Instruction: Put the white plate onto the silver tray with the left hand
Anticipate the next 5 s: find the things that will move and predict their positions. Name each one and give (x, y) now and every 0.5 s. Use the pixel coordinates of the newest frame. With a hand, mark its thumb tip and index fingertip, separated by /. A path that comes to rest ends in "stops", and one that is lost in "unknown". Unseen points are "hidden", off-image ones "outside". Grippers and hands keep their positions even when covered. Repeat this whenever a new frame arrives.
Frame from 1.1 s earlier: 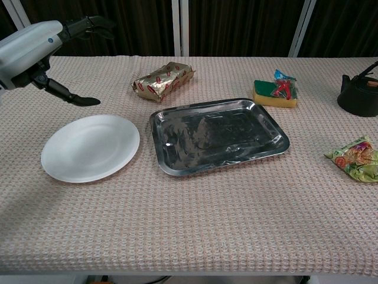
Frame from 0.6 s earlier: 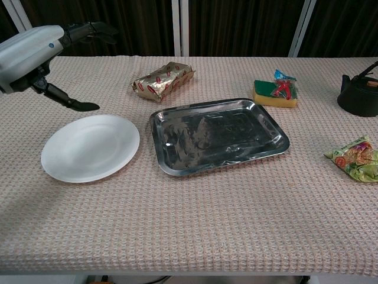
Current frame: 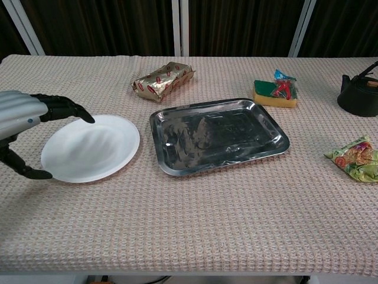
white plate: (90, 149) (90, 148) (92, 146) (93, 145) (96, 139) (93, 125) (80, 103) (82, 79) (139, 76) (196, 93) (211, 109)
left robot hand: (51, 176)/(94, 122) (59, 183)/(98, 132) (68, 178)/(101, 138) (71, 175)/(97, 146) (73, 165)/(86, 153) (73, 138)/(78, 134) (57, 102)/(61, 99) (57, 76)/(61, 70) (114, 70)/(118, 63) (174, 86)/(179, 79) (190, 107)/(194, 102)

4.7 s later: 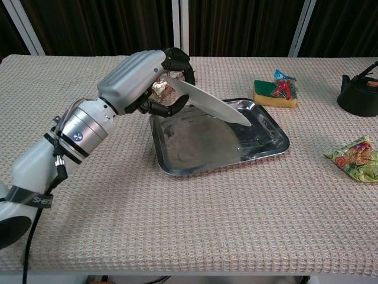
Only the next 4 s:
white plate: (206, 101) (215, 115) (213, 125) (212, 130) (214, 134) (212, 134) (208, 134) stops
left robot hand: (187, 95)/(192, 88) (192, 114)/(196, 112) (187, 129)/(192, 126) (185, 138)/(190, 135) (187, 151)/(198, 129) (180, 149)/(202, 112) (168, 144)/(202, 87) (150, 127)/(185, 62) (33, 119)/(55, 43)

